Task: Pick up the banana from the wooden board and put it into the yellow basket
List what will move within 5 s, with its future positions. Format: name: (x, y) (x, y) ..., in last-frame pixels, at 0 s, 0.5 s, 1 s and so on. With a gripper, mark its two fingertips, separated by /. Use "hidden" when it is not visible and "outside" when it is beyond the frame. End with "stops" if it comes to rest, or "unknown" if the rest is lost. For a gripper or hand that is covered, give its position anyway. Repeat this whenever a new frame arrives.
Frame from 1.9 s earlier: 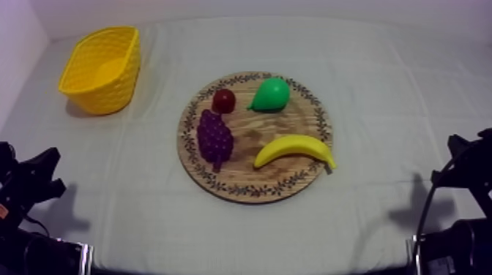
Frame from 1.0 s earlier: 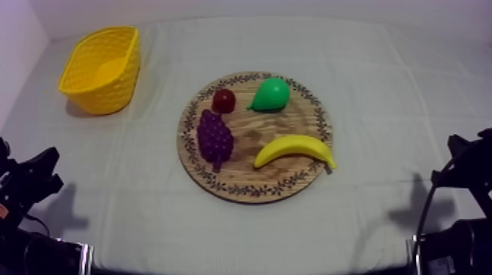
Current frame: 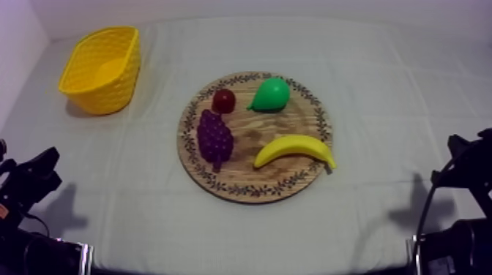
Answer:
robot's left gripper: (57, 153)/(57, 153) (53, 141)/(53, 141) (47, 68)/(47, 68) (108, 15)/(108, 15) (189, 58)/(189, 58) (222, 111)/(222, 111) (233, 116)/(234, 120) (226, 113)/(243, 155) (247, 125)/(265, 166) (268, 128)/(285, 163) (275, 126)/(291, 158)

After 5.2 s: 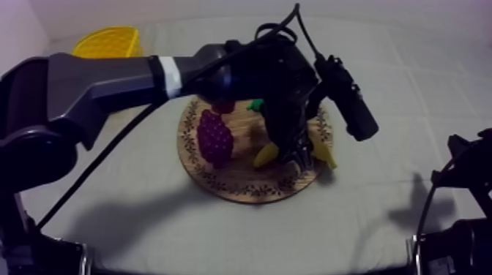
yellow banana: (294, 148) (295, 148) (292, 133) (255, 63) (159, 30) (101, 34) (97, 47) (102, 55) (106, 64) hidden hidden
robot's left gripper: (276, 124)/(292, 155) (278, 134)/(289, 158) (280, 135)/(288, 150) (237, 47)/(249, 62) (136, 17)/(149, 26) (86, 45)/(100, 49) (88, 56)/(101, 58) (95, 61)/(109, 64) (95, 62)/(112, 65) (102, 61)/(103, 61) (84, 80)/(84, 80)

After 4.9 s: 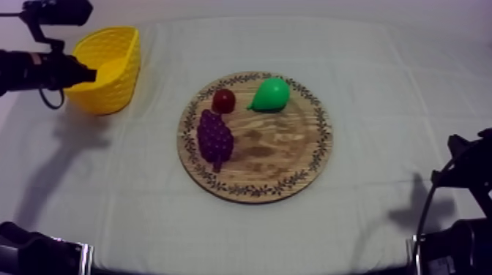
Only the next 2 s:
robot's left gripper: (87, 73)/(87, 73) (76, 119)/(77, 119) (65, 153)/(65, 153) (57, 150)/(57, 150) (57, 146)/(57, 146)

